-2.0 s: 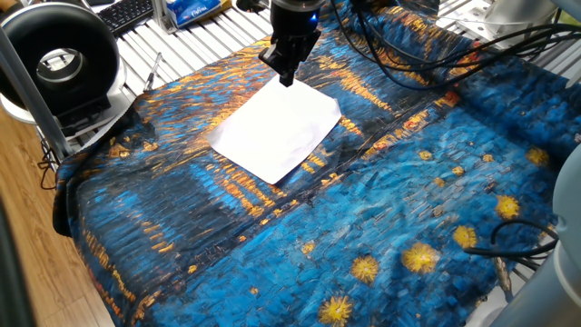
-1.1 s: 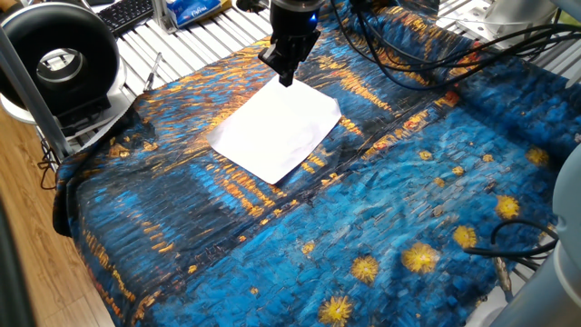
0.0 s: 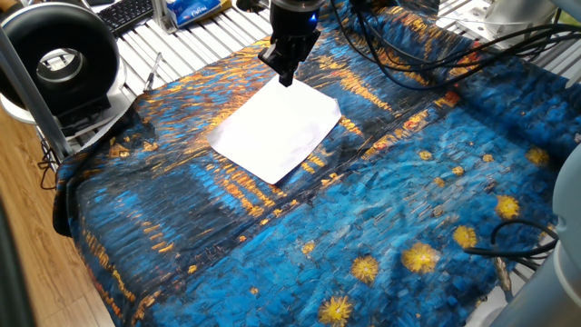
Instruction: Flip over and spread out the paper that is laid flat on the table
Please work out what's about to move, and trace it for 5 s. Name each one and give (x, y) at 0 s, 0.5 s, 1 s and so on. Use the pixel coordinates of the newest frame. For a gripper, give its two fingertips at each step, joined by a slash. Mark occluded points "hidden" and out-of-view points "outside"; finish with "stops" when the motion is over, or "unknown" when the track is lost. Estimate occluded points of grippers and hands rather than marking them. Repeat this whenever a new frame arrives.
gripper: (284, 82)/(285, 82) (284, 82)/(285, 82) (284, 82)/(285, 82) (284, 82)/(284, 82) (284, 82)/(284, 81) (284, 81)/(285, 81) (284, 81)/(285, 81) (284, 81)/(285, 81) (287, 82)/(287, 82) (291, 88)/(292, 88) (293, 94)/(293, 94)

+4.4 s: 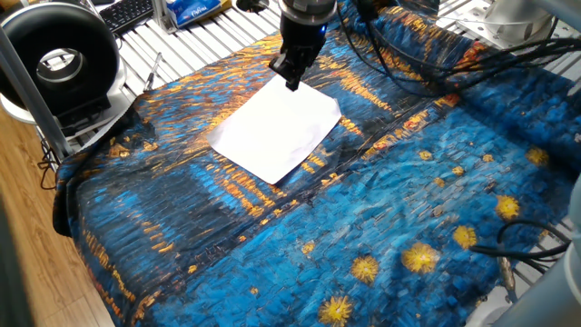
gripper: (291, 87)/(292, 87) (293, 94)/(293, 94) (294, 96)/(294, 95) (297, 96)/(297, 96) (298, 97)/(298, 96) (310, 104)/(310, 104) (310, 100)/(310, 100) (317, 93)/(326, 87) (328, 90)/(339, 80) (326, 92)/(337, 82) (323, 95)/(333, 86)

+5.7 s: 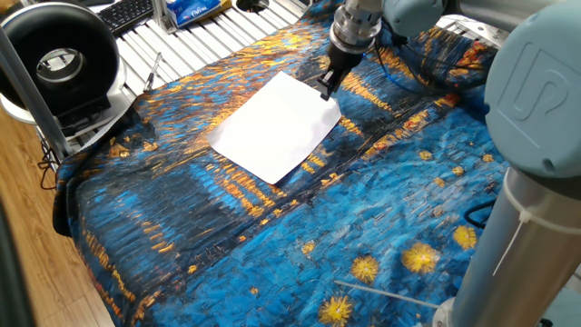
white sheet of paper: (275, 127) (275, 127) (275, 127) (275, 127) (275, 127) (282, 132) (295, 143) (310, 138) (325, 133) (326, 134) (321, 141)
gripper: (323, 98)/(331, 90) (328, 102)/(337, 93) (329, 103)/(339, 94) (327, 106)/(338, 97) (329, 109)/(339, 101) (335, 109)/(342, 103) (341, 107)/(343, 105) (345, 97)/(345, 97) (352, 80)/(352, 79) (351, 77)/(351, 76) (343, 81)/(344, 80)

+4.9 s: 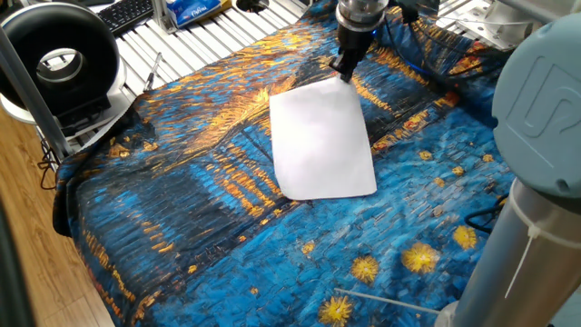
white sheet of paper: (322, 141) (315, 142) (315, 140) (318, 137) (326, 131) (328, 125) (337, 124) (365, 114) (363, 100) (362, 86) (379, 64)
gripper: (345, 80)/(345, 80) (331, 80)/(331, 80) (324, 77)/(325, 77) (341, 59)/(342, 58) (341, 56)/(341, 56) (330, 52)/(330, 52) (344, 48)/(344, 48) (357, 36)/(357, 36) (342, 32)/(342, 32) (339, 21)/(340, 21) outside

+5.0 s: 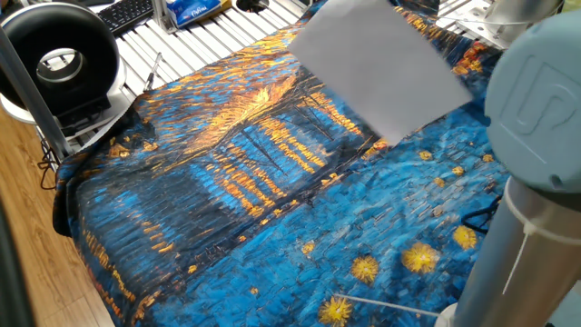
white sheet of paper: (379, 64) (377, 60) (360, 71) (366, 68) (385, 54) (375, 58) (351, 70) (347, 75) (337, 88) (317, 103) (317, 103)
gripper: outside outside outside outside outside (343, 7)/(343, 6) (322, 21)/(323, 21) (311, 27)/(314, 26) (297, 33)/(309, 28) (290, 35)/(302, 30) (297, 33)/(297, 32)

